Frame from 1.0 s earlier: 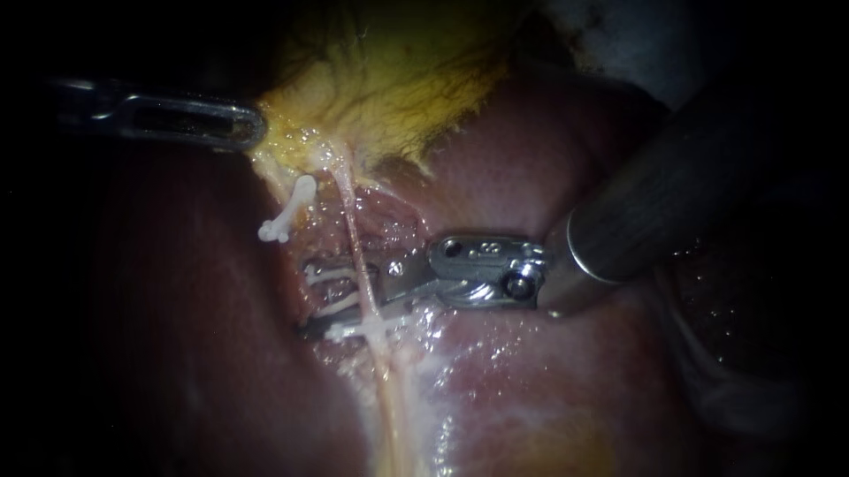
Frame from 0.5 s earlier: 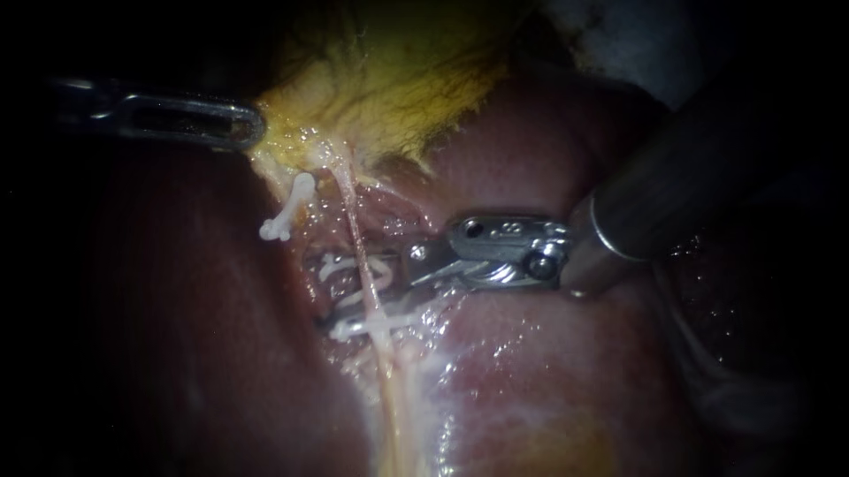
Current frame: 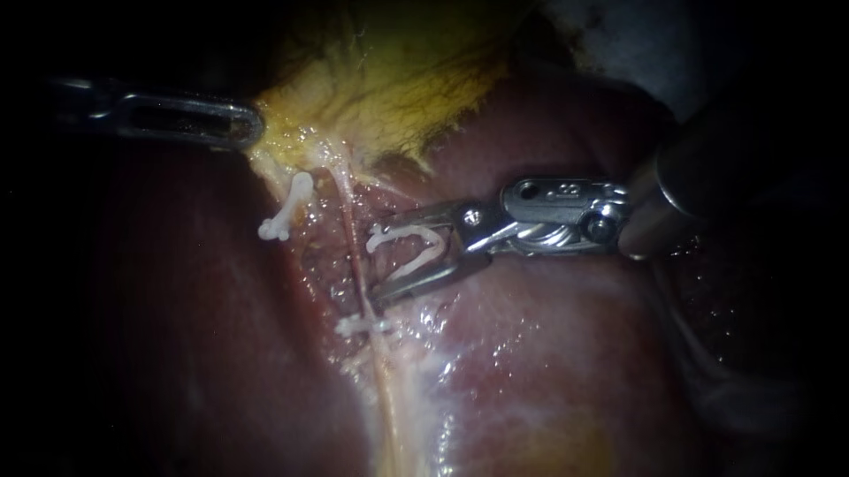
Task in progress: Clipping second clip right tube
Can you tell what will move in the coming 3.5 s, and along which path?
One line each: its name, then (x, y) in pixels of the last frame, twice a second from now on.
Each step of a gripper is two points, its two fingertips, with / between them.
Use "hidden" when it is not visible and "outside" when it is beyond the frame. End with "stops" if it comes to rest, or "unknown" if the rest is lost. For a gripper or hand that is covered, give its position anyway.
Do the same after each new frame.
white surgical clip: (407, 252) (427, 244) (417, 257) (385, 284) (367, 302) (357, 308) (352, 303) (349, 298)
right gripper: (371, 229)/(373, 301) (391, 223)/(401, 293) (381, 242)/(387, 302) (348, 270)/(357, 322) (322, 296)/(335, 344) (308, 306)/(322, 347) (301, 306)/(311, 335) (297, 305)/(302, 323)

